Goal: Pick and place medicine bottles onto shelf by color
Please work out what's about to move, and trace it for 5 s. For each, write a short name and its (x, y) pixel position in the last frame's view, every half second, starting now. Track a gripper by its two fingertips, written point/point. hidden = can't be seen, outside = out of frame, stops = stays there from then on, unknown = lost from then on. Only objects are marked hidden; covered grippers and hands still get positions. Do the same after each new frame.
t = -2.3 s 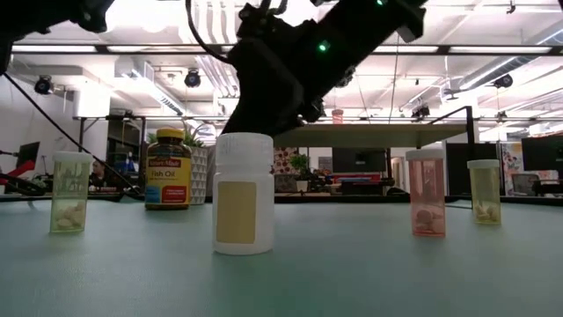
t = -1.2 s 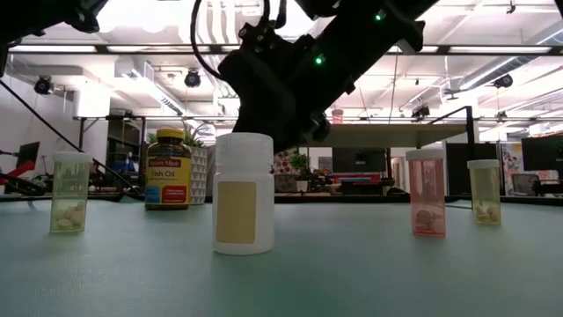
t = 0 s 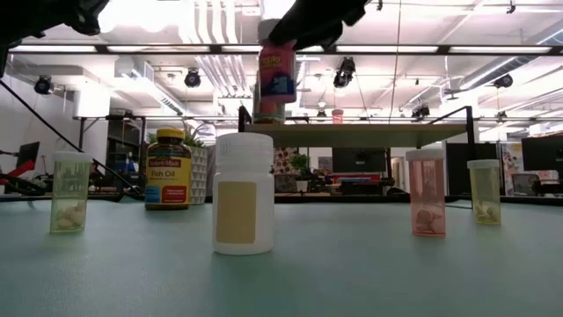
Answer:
pink Pepto bottle: (277, 62) (297, 42) (318, 40) (339, 38) (356, 35) (361, 23) (363, 15) (349, 31) (320, 81) (307, 103) (305, 106)
robot's left gripper: outside outside outside (138, 0)/(138, 0) (142, 2)/(142, 2) outside (152, 10)/(152, 10) (155, 0)/(155, 0) outside outside outside
robot's right gripper: (279, 41)/(277, 51) (303, 21)/(295, 31) (341, 14)/(327, 24) outside/(347, 3) (376, 11)/(353, 18) (370, 10)/(350, 18) outside/(357, 9) (360, 1)/(349, 11) (314, 69)/(311, 74) (307, 94)/(304, 100) (315, 81)/(312, 91)

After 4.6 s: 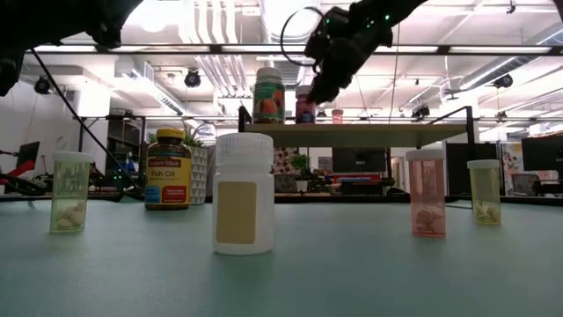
robot's right gripper: (309, 99)/(305, 106) (317, 69)/(314, 81) (305, 46)/(305, 53) (303, 63)/(303, 64) (304, 81)/(304, 81) (311, 86)/(311, 86) (304, 85)/(304, 85) (304, 79)/(304, 79) (299, 82)/(299, 82) (303, 84)/(303, 84) (306, 82)/(306, 82)

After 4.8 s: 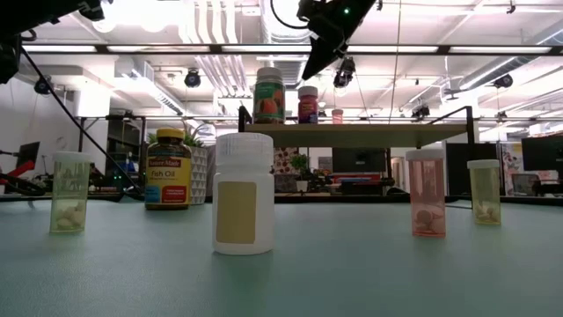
yellow fish oil bottle: (168, 170) (168, 170) (168, 170) (168, 170) (168, 170) (168, 170) (168, 170) (168, 170) (172, 171) (183, 171) (194, 170)
robot's left gripper: outside outside outside outside outside (167, 78)/(169, 75) (144, 126)/(162, 125) (142, 159)/(165, 159) (149, 175)/(172, 178) (157, 169)/(180, 173) (169, 167)/(186, 167)
robot's right gripper: (305, 77)/(305, 77) (306, 86)/(306, 86) (306, 84)/(306, 84) (319, 64)/(319, 64) (338, 66)/(338, 66) (348, 77)/(348, 77) (349, 80)/(349, 80) stops

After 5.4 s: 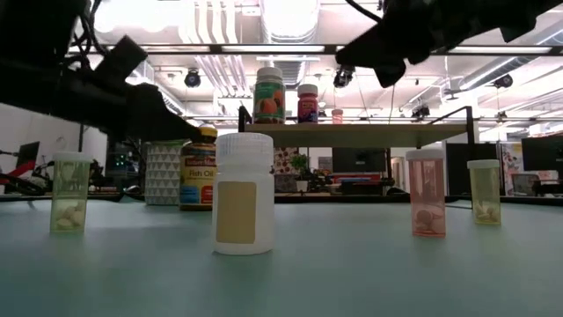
yellow fish oil bottle: (202, 170) (202, 170) (202, 170) (206, 170) (213, 168) (218, 162) (223, 156) (242, 162) (249, 164) stops
robot's left gripper: (183, 127)/(194, 128) (182, 74)/(190, 65) (178, 121)/(190, 114) (189, 147)/(203, 145) (193, 159)/(208, 160) (205, 163)/(221, 165) (209, 146)/(220, 141) (219, 153)/(229, 146) (223, 156)/(233, 150) (222, 158)/(231, 153) (221, 159)/(230, 155)
robot's right gripper: (339, 58)/(339, 58) (342, 53)/(337, 66) (345, 54)/(338, 73) (347, 59)/(340, 77) (347, 60)/(341, 78) (348, 60)/(341, 78) (352, 70)/(345, 87) (335, 67)/(329, 84) (269, 71)/(277, 83) (240, 97)/(255, 104) (245, 107)/(262, 111)

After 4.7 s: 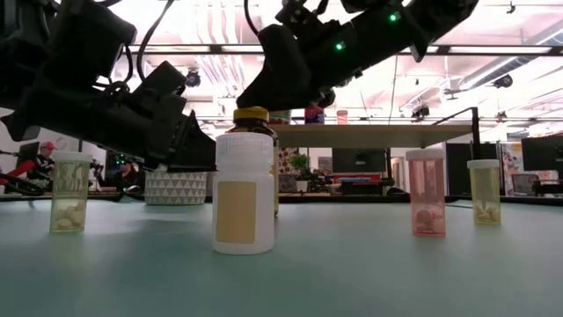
yellow fish oil bottle: (251, 164) (251, 164) (249, 163) (258, 159) (300, 133) (350, 101) (399, 69) (411, 72) (413, 84) (414, 93) (414, 93)
robot's left gripper: (221, 159)/(230, 155) (221, 159)/(230, 155) (221, 159)/(230, 154) (222, 159)/(230, 153) (225, 144)/(229, 134) (217, 49)/(216, 32) (210, 32)/(209, 13) stops
robot's right gripper: (244, 103)/(260, 107) (248, 112)/(264, 116) (243, 117)/(256, 122) (250, 110)/(262, 114) (268, 84)/(276, 94) outside (391, 18)/(398, 27) (407, 59)/(415, 64) (403, 63)/(411, 66) (404, 59)/(413, 62) (393, 48)/(397, 51)

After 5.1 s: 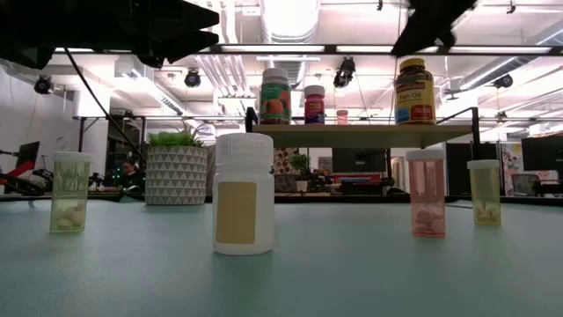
robot's right gripper: (388, 58)/(390, 60) (385, 66)/(385, 66) (400, 54)/(400, 54) (412, 62)/(412, 62) (410, 47)/(411, 48) (408, 19)/(408, 19) (426, 31)/(425, 31) (441, 69)/(441, 70) (452, 98)/(452, 99) (472, 137)/(476, 140) (493, 180)/(491, 174)

